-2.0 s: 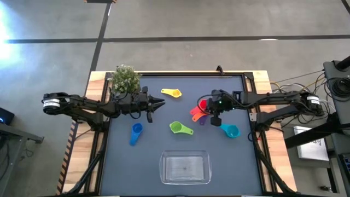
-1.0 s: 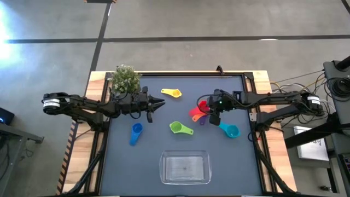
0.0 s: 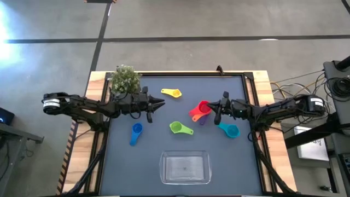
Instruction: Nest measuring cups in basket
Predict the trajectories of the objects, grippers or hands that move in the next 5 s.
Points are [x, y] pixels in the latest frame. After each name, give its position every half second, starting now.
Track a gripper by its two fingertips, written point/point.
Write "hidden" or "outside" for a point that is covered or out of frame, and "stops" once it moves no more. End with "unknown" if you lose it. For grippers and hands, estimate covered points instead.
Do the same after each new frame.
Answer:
teal measuring cup: [230, 130] [230, 130] [230, 130] [230, 130] [230, 130] [230, 130] [230, 130] [230, 130] [232, 130] [230, 129] [217, 115]
robot's right gripper: [206, 104]/[206, 104] [209, 104]/[209, 104] [209, 105]/[209, 105] [206, 109]/[206, 109] [219, 121]/[219, 121] [224, 129]/[226, 126] [223, 129]/[228, 122] [223, 130]/[228, 122] [225, 129]/[228, 123] [223, 128]/[225, 124] [209, 114]/[210, 109]

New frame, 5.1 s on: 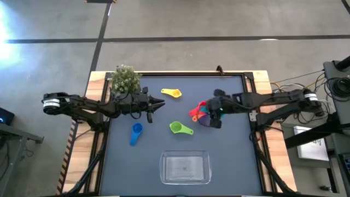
teal measuring cup: [213, 112] [203, 107] stops
robot's left gripper: [165, 101]/[165, 103] [165, 101]/[165, 103] [165, 102]/[165, 103] [165, 102]/[165, 104] [165, 102]/[165, 104] [165, 102]/[165, 104] [172, 103]/[172, 105] [176, 115]/[176, 117] [173, 119]/[174, 121] [173, 120]/[173, 122] [175, 116]/[176, 122]
robot's right gripper: [206, 112]/[206, 107] [196, 111]/[194, 106] [197, 111]/[195, 106] [197, 111]/[195, 104] [197, 114]/[196, 108] [199, 120]/[200, 112] [202, 121]/[202, 114] stops

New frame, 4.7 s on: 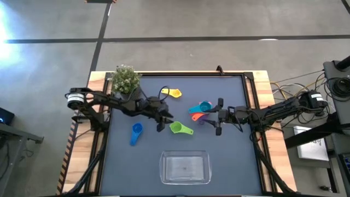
green measuring cup: [179, 128] [179, 128] [179, 127] [179, 125] [182, 111] [187, 104] [189, 106] [191, 105] [193, 102] [197, 99] [201, 98]
robot's left gripper: [174, 118]/[174, 122] [174, 117]/[174, 122] [176, 120]/[177, 125] [177, 120]/[177, 120] [179, 104]/[179, 104] [184, 97]/[184, 97] [186, 99]/[186, 99] [187, 99]/[187, 99] [186, 98]/[187, 101] [178, 95]/[181, 102] [172, 99]/[174, 105]
robot's right gripper: [202, 119]/[203, 112] [202, 119]/[203, 112] [202, 119]/[203, 112] [202, 118]/[203, 111] [202, 116]/[204, 109] [202, 111]/[203, 106] [202, 108]/[204, 104] [202, 109]/[203, 107] [202, 108]/[202, 108] [205, 105]/[205, 105] [213, 103]/[213, 103]

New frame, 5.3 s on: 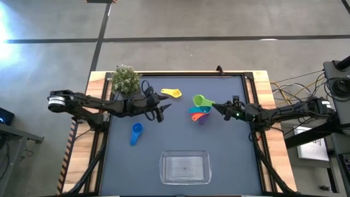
green measuring cup: [202, 101] [202, 103] [203, 105] [202, 107] [201, 108] [200, 108] [200, 107] [200, 105] [201, 103] [207, 106] [207, 103]
robot's left gripper: [169, 98]/[172, 104] [179, 103]/[180, 109] [180, 104]/[181, 110] [196, 107]/[195, 114] [206, 106]/[205, 112] [204, 109]/[204, 109] [204, 102]/[204, 102] [202, 91]/[202, 91] [201, 95]/[201, 95] [211, 99]/[211, 99] [206, 93]/[206, 93]
robot's right gripper: [212, 104]/[212, 104] [207, 108]/[207, 108] [214, 103]/[214, 103] [207, 107]/[207, 107] [206, 109]/[206, 109] [206, 109]/[206, 109] [213, 100]/[214, 98] [221, 95]/[222, 93] [218, 95]/[219, 94] stops

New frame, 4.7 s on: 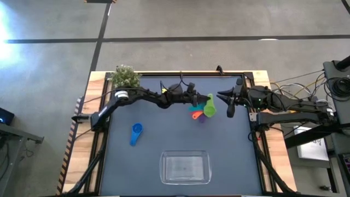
green measuring cup: [210, 108] [205, 100] stops
robot's left gripper: [210, 98]/[210, 98] [203, 90]/[203, 90] [202, 90]/[202, 90] [201, 89]/[201, 91] [197, 85]/[199, 89] [193, 88]/[193, 95] [198, 89]/[197, 96] [203, 91]/[199, 97] [204, 91]/[200, 97] [204, 86]/[200, 93] [203, 86]/[200, 92]

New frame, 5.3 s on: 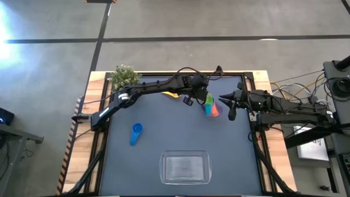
green measuring cup: [206, 97] [207, 96] [205, 95] [202, 92] [199, 89] [199, 96] [198, 101] [198, 105] [199, 105] [198, 99] [205, 90]
robot's left gripper: [201, 89]/[199, 91] [199, 91]/[199, 91] [199, 86]/[199, 86] [194, 89]/[194, 89] [188, 88]/[188, 88] [193, 93]/[193, 93] [193, 97]/[193, 97] [194, 100]/[194, 100] [194, 100]/[194, 100] [192, 96]/[193, 100] [187, 92]/[189, 100]
robot's right gripper: [219, 99]/[220, 97] [219, 99]/[219, 97] [219, 99]/[219, 97] [219, 99]/[219, 97] [214, 100]/[214, 98] [213, 102]/[213, 99] [199, 104]/[199, 96] [191, 103]/[191, 98] [192, 101]/[192, 100] [192, 95]/[192, 95] [211, 86]/[211, 86]

